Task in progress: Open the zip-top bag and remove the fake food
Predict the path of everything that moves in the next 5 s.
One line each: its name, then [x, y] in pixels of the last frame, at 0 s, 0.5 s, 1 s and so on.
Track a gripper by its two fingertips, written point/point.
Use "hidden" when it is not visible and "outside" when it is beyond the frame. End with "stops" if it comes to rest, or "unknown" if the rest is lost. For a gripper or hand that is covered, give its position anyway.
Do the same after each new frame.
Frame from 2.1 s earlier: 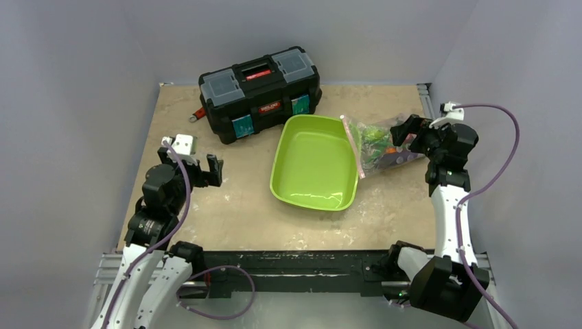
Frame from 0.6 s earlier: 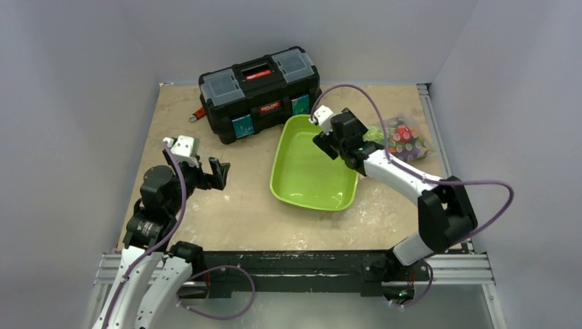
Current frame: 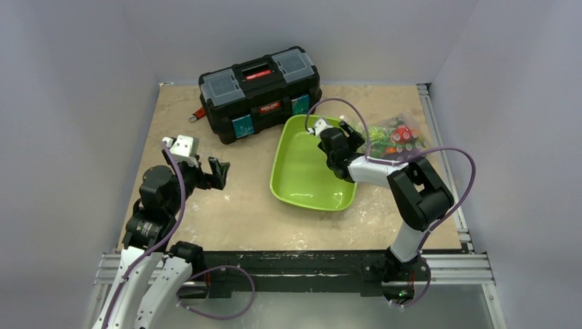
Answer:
clear zip-top bag of fake food: [388, 141] [388, 140] [391, 140] [400, 141] [399, 144] [396, 146] [395, 148] [393, 150] [391, 151] [390, 152] [385, 154]
lime green plastic tray: [316, 162] [316, 162] [316, 162] [316, 162] [316, 162] [316, 162] [316, 162] [312, 163] [299, 166] [286, 170] [281, 173]
robot's left gripper: [201, 157]/[229, 163] [201, 157]/[229, 163] [201, 157]/[229, 163] [209, 158]/[235, 165] [228, 162]/[250, 170] [248, 179]/[268, 181] [263, 173]/[287, 177] [272, 175]/[282, 177] [270, 177]/[270, 177] [239, 177]/[239, 177] [233, 178]/[233, 178]
robot's right gripper: [346, 146]/[359, 134] [351, 141]/[358, 135] [359, 136]/[359, 136] [379, 125]/[379, 125] [383, 129]/[383, 129] [374, 135]/[374, 135] [372, 135]/[372, 135] [370, 136]/[370, 136] [369, 137]/[369, 137] [366, 142]/[366, 142] [360, 147]/[360, 147]

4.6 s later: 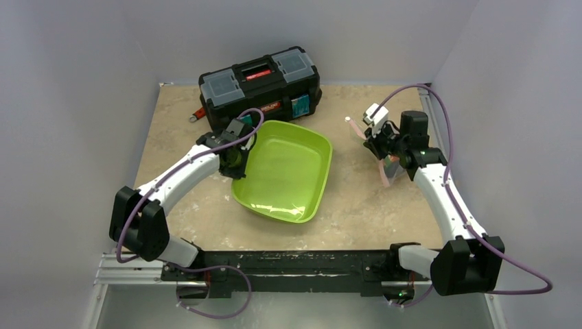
clear zip-top bag of fake food: [389, 153] [383, 155] [378, 157] [374, 164] [369, 175] [367, 180] [369, 180] [372, 180] [371, 176] [367, 178] [366, 184]
robot's left gripper: [236, 178]/[237, 178] [232, 178]/[232, 178] [229, 173]/[237, 174] [253, 173]/[266, 178] [304, 163]/[312, 183] [333, 161]/[338, 180] [339, 166]/[339, 169] [344, 160]/[345, 162] [345, 159]/[346, 161] [327, 163]/[335, 184] [322, 161]/[329, 187]
robot's right gripper: [364, 143]/[364, 143] [359, 147]/[359, 147] [359, 146]/[359, 146] [361, 150]/[361, 150] [359, 172]/[359, 172] [356, 176]/[356, 176] [356, 176]/[356, 170] [345, 174]/[347, 151] [349, 155]/[349, 155] [347, 157]/[347, 157] [345, 173]/[345, 173]

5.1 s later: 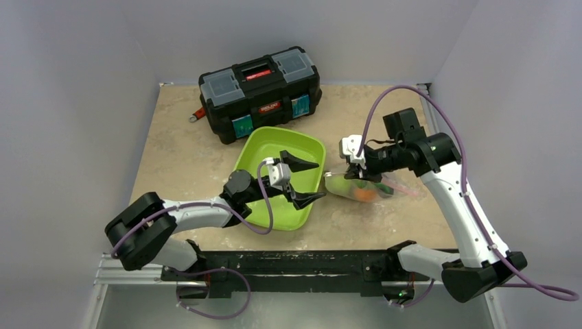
robot's left gripper: [319, 167]/[325, 193] [315, 167]/[323, 193] [309, 166]/[320, 194] [307, 168]/[317, 196] [308, 169]/[317, 197] [307, 170]/[317, 197] [307, 171]/[316, 198] [307, 172]/[316, 200] [310, 173]/[318, 201] [311, 175]/[319, 202] [320, 170]/[327, 195]

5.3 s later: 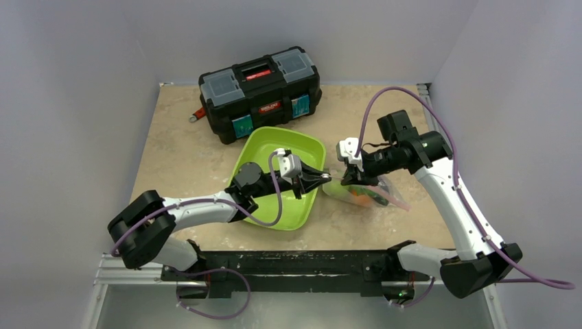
clear zip-top bag of fake food: [362, 190] [364, 192] [365, 189] [365, 188] [361, 187] [359, 185] [360, 181] [360, 179] [360, 177] stops
robot's left gripper: [331, 177]/[331, 178] [333, 180]/[333, 180] [335, 175]/[335, 175] [334, 174]/[334, 174] [329, 171]/[329, 171] [328, 167]/[328, 167] [329, 168]/[329, 168] [329, 168]/[329, 168] [328, 167]/[328, 167] [327, 167]/[327, 167] [324, 164]/[324, 164]
robot's right gripper: [341, 183]/[341, 183] [336, 179]/[333, 161] [329, 173]/[328, 164] [330, 170]/[330, 169] [332, 169]/[332, 168] [345, 162]/[345, 161] [352, 159]/[353, 159] [361, 156]/[361, 155] [367, 155]/[367, 155] [370, 155]/[370, 155] [381, 153]/[381, 153]

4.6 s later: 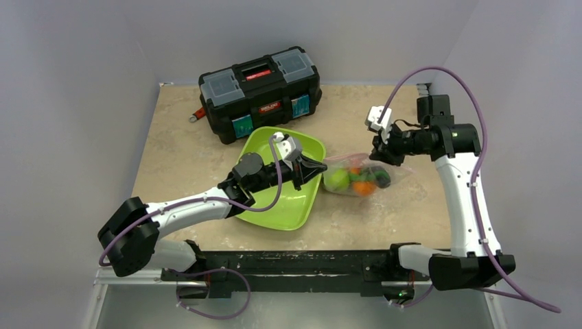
robot's left gripper: [326, 167]/[326, 167] [324, 163]/[324, 163] [322, 160]/[322, 160] [324, 159]/[327, 165] [352, 143]/[360, 158] [355, 166]/[362, 172] [356, 167]/[356, 167] [343, 156]/[343, 156] [341, 156]/[341, 156] [348, 164]/[348, 164] [347, 164]/[347, 164]
robot's right gripper: [371, 155]/[372, 155] [383, 154]/[384, 153] [399, 153]/[399, 153] [406, 155]/[407, 154] [403, 155]/[403, 155] [402, 154]/[402, 153] [401, 153]/[401, 152] [400, 153]/[400, 152] [401, 157]/[406, 149] [366, 162]/[371, 141] [366, 160]/[369, 150]

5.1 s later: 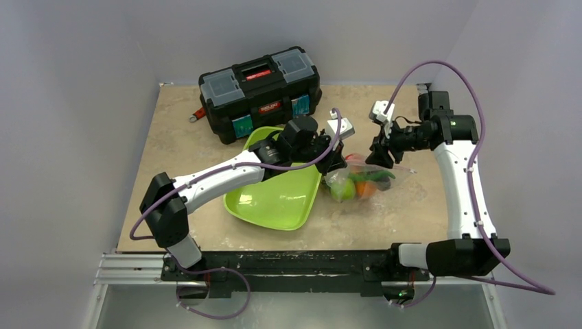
clear zip-top bag of fake food: [363, 179] [362, 179] [363, 172] [370, 149] [373, 145] [367, 164] [365, 160] [366, 158] [367, 158] [364, 160] [359, 163]
robot's left gripper: [347, 165]/[347, 165] [348, 165]/[348, 165] [348, 164]/[348, 165] [310, 139]/[326, 154] [306, 156]/[319, 162] [325, 178]/[338, 175] [337, 177]/[350, 172] [350, 167]/[362, 163] [351, 165]/[358, 163] [341, 175]/[341, 175] [330, 186]/[330, 186]
robot's right gripper: [366, 160]/[369, 151] [368, 162]/[371, 155] [362, 164]/[362, 164] [382, 109]/[382, 109] [361, 146]/[361, 146] [350, 164]/[350, 164] [352, 152]/[352, 152] stops

